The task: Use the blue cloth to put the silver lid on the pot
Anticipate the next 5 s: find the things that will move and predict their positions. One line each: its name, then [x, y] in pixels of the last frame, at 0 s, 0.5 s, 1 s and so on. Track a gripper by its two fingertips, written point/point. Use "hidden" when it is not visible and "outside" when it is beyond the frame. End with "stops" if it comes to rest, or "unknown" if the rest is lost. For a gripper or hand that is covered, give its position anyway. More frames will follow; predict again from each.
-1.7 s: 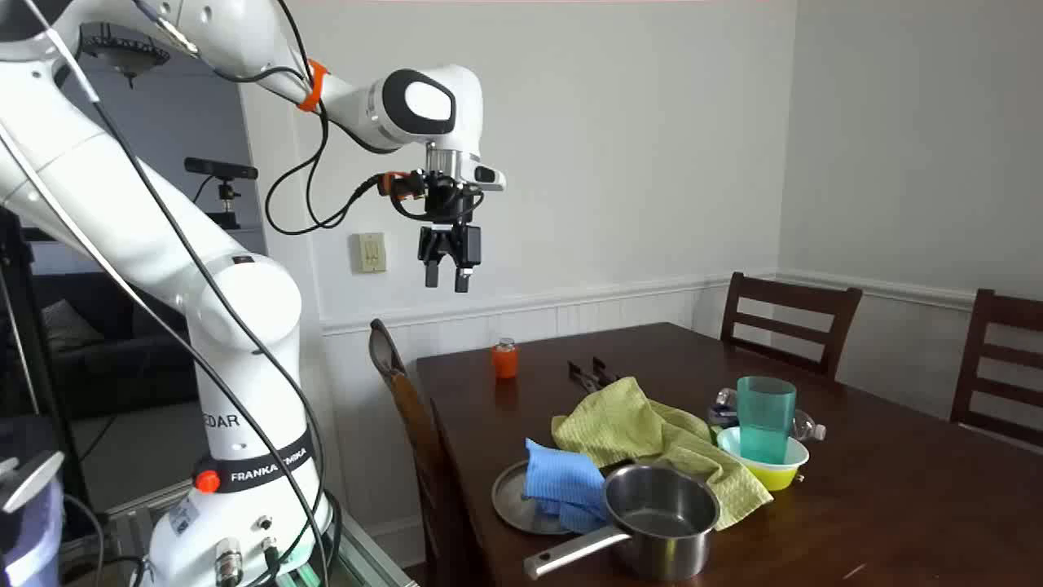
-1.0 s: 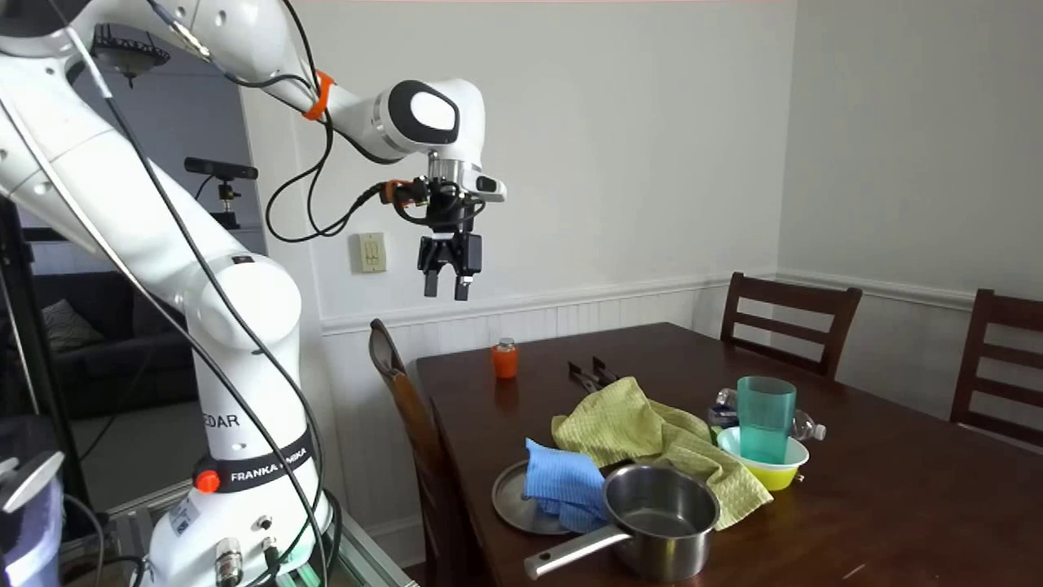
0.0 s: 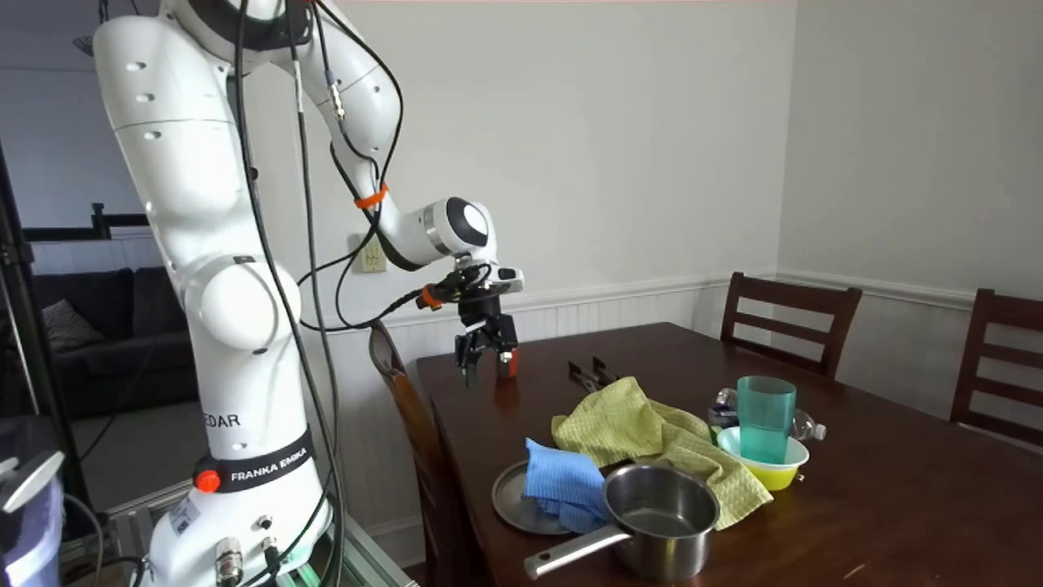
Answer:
blue cloth: [566, 484] [566, 484] [566, 484] [566, 484] [566, 485] [567, 487] [567, 488] [567, 488] [567, 488] [561, 487] [539, 479]
gripper: [505, 376]/[476, 387] [507, 391]/[479, 402] [517, 398]/[491, 412] [528, 421]/[506, 431] [536, 431]/[513, 440] [540, 445]/[519, 452] [538, 451]/[530, 453] [537, 450]/[534, 451] [535, 451]/[535, 451] [531, 448]/[530, 448] [517, 423]/[517, 423]

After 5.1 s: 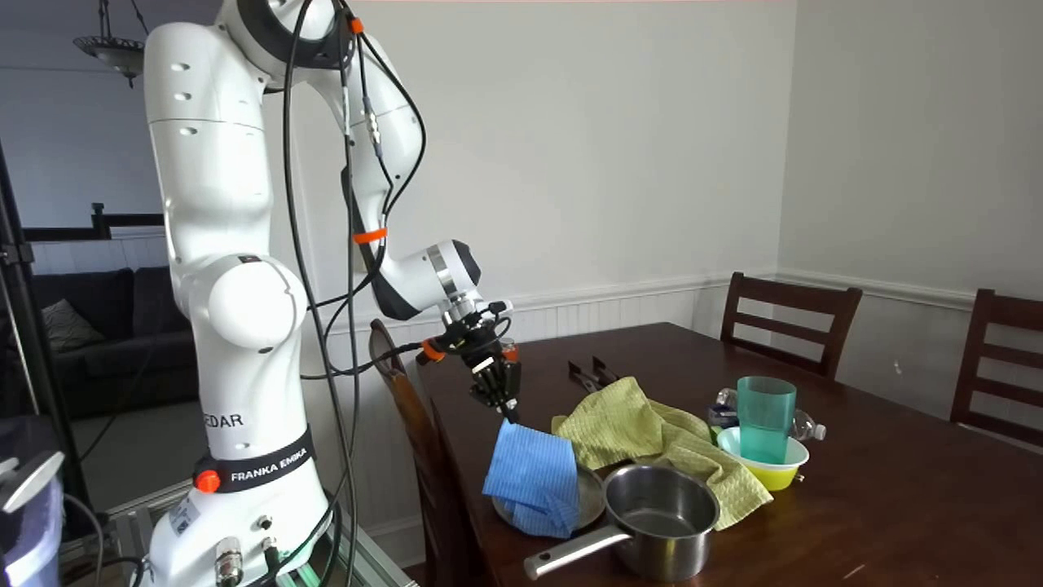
gripper: [516, 421]/[516, 421] [520, 410]/[520, 411] [527, 406]/[527, 406] [530, 412]/[521, 417] [540, 407]/[516, 421] [549, 402]/[518, 420] [549, 427]/[518, 443] [558, 470]/[530, 475] [563, 491]/[538, 485] [575, 485]/[550, 480] [587, 458]/[563, 457]

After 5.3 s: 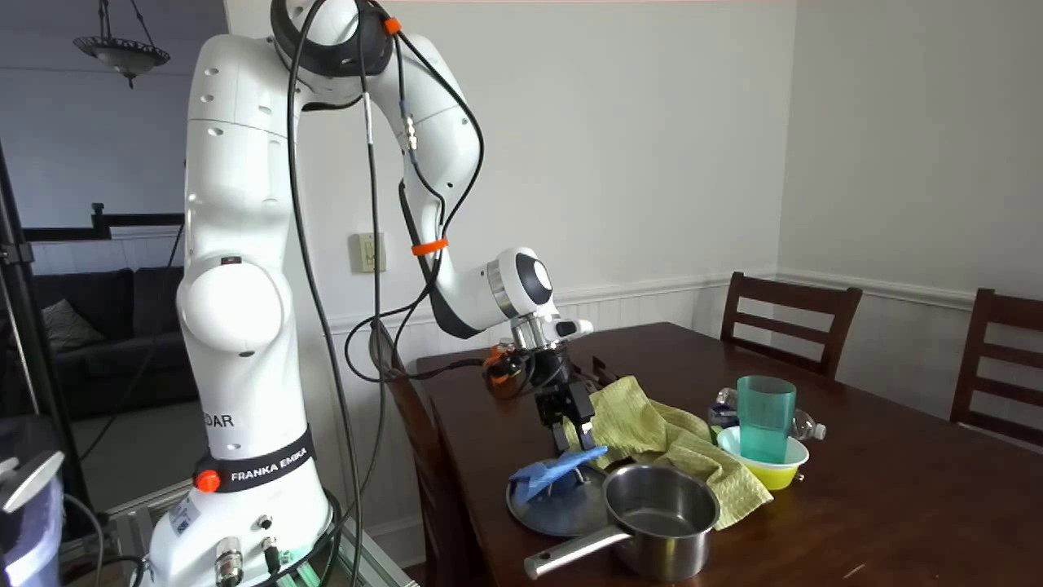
blue cloth: [551, 473] [551, 473] [550, 479] [550, 487] [553, 485] [557, 473] [561, 455] [564, 434] [575, 430] [592, 443] [608, 458]
silver lid: [562, 497] [562, 497] [562, 497] [563, 498] [565, 494] [567, 486] [571, 469] [576, 448] [588, 447] [607, 461] [623, 477]
gripper: [589, 448]/[566, 448] [585, 446]/[563, 444] [573, 464]/[551, 457] [571, 482]/[554, 474] [574, 491]/[568, 488] [571, 482]/[571, 482] [573, 452]/[573, 452] [575, 430]/[575, 430] [599, 444]/[599, 444] [617, 454]/[617, 454] [624, 464]/[624, 464]

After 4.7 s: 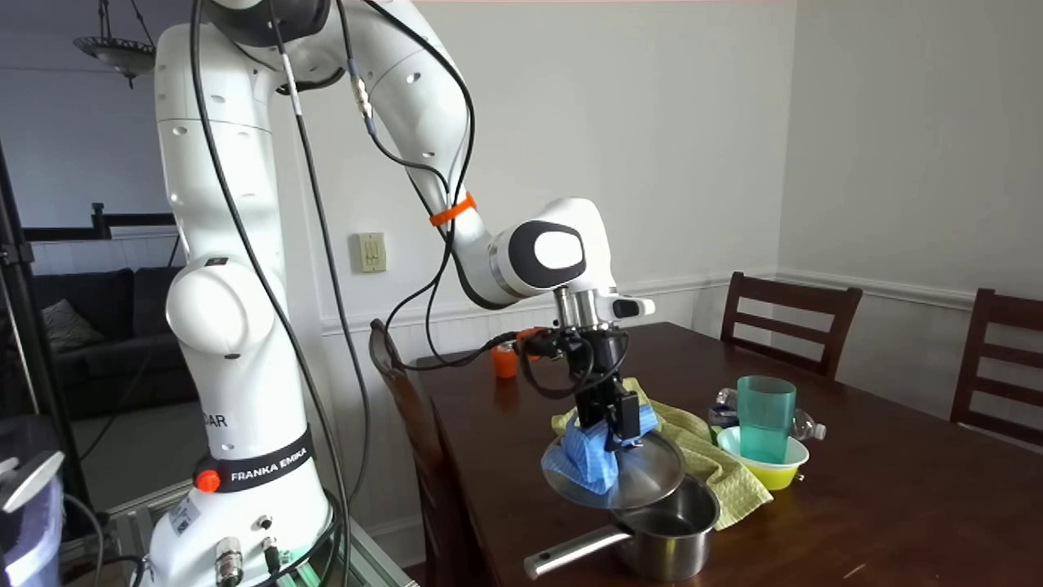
blue cloth: [598, 448] [616, 467] [632, 482] [642, 484] [646, 483] [647, 482] [646, 474] [645, 468] [645, 466] [647, 464] [650, 458]
silver lid: [613, 468] [632, 485] [651, 499] [662, 501] [666, 498] stops
gripper: [617, 456]/[617, 456] [637, 471]/[637, 471] [654, 489]/[654, 489] [666, 490]/[666, 490] [672, 489]/[667, 486] [685, 490]/[659, 474] [692, 487]/[652, 464] [694, 482]/[654, 460] [690, 471]/[656, 453] [682, 462]/[669, 455] [678, 451]/[676, 450]

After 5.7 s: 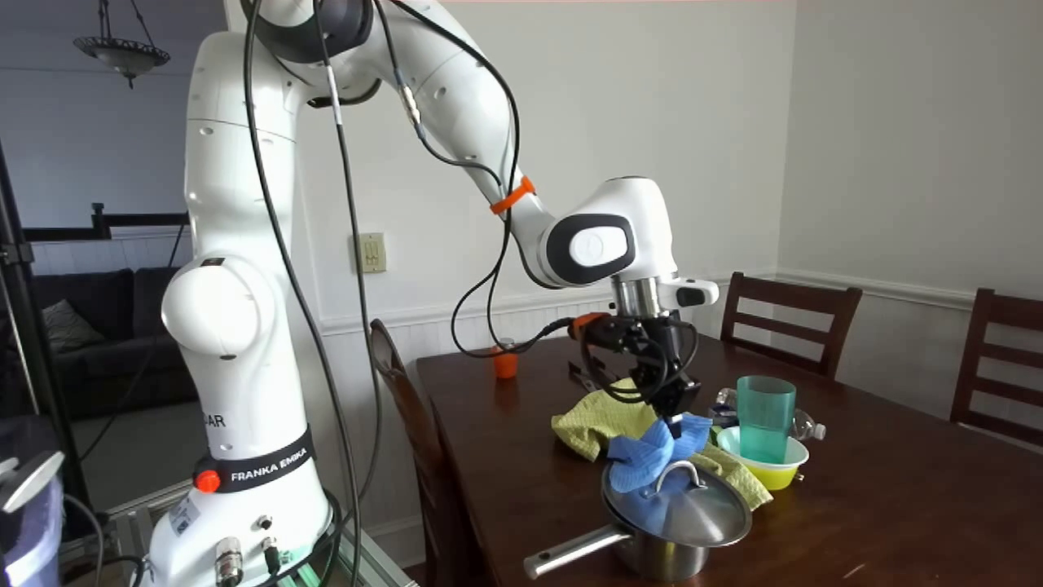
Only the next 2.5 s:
blue cloth: [654, 450] [634, 421] [593, 400] [559, 416] [559, 501] [559, 501]
gripper: [675, 438]/[673, 437] [659, 410]/[658, 409] [605, 381]/[603, 380] [576, 385]/[566, 380] [580, 389]/[553, 376] [597, 389]/[563, 371]

